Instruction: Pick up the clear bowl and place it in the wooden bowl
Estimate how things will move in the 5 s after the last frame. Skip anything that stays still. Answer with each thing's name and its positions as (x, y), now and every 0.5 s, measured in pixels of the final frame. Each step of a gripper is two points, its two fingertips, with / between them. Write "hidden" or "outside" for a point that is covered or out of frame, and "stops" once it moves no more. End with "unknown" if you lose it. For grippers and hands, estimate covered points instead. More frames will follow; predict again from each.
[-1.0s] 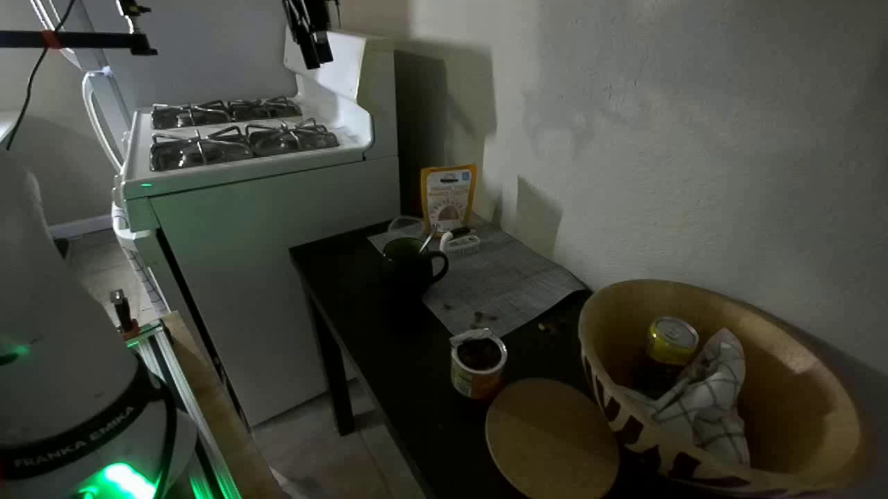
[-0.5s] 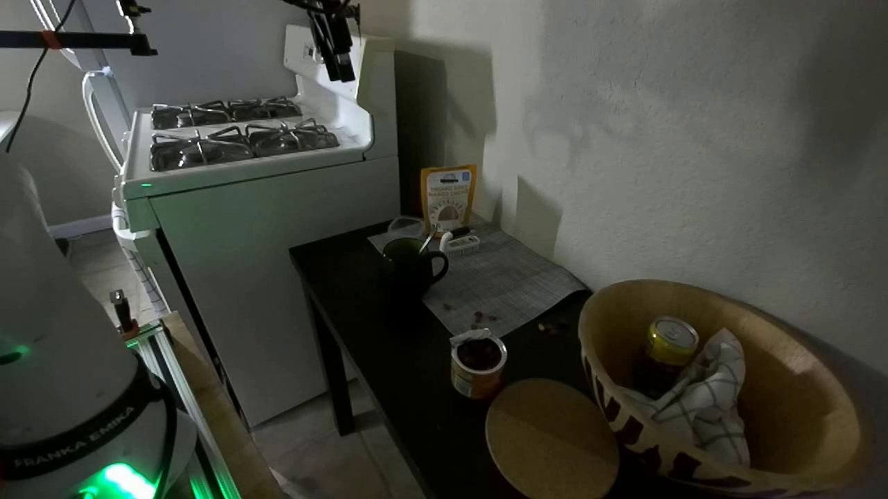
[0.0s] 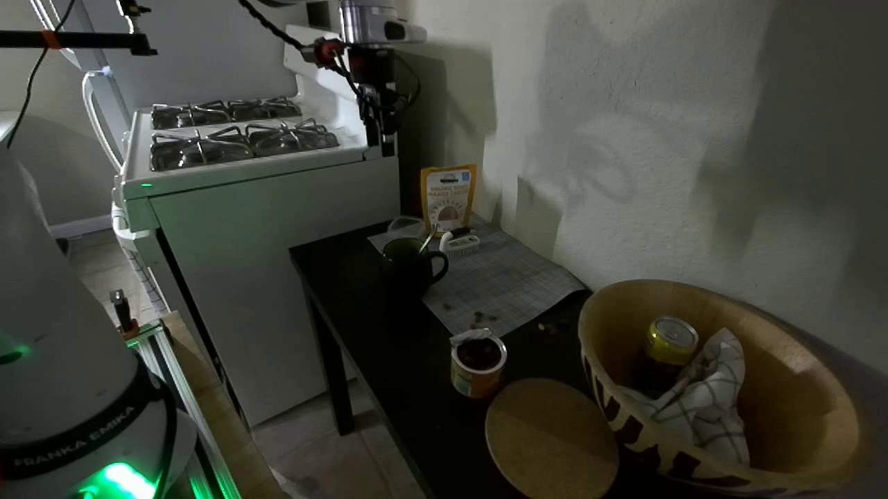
clear plastic bowl: (407, 227) (407, 227) (407, 227) (407, 227) (407, 227) (407, 227) (407, 227) (407, 227) (408, 227) (407, 223) (394, 210)
gripper: (390, 154)/(375, 145) (395, 179)/(382, 169) (387, 187)/(385, 170) (388, 219)/(388, 200) (386, 234)/(386, 216) (389, 233)/(389, 215) (398, 232)/(398, 214) (402, 239)/(404, 222) (406, 245)/(409, 235) (409, 230)/(409, 229) (389, 225)/(389, 224)

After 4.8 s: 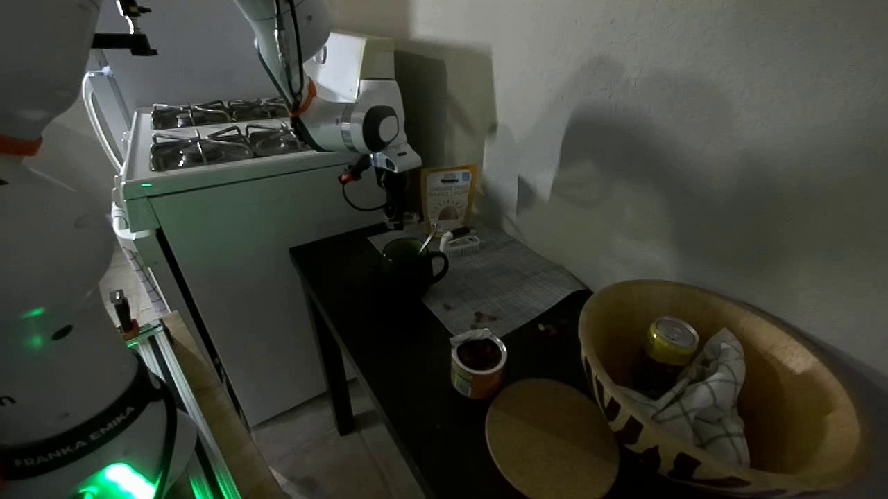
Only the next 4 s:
clear plastic bowl: (404, 219) (382, 196) (405, 159) (449, 164) (506, 179) (645, 267) (785, 354) (764, 407) (754, 414)
gripper: (401, 228)/(401, 227) (381, 207)/(381, 206) (404, 170)/(404, 169) (431, 162)/(432, 160) (489, 185)/(491, 183) (608, 267)/(612, 264) (732, 362)/(738, 360) (793, 396)/(814, 390) (767, 323)/(813, 297)

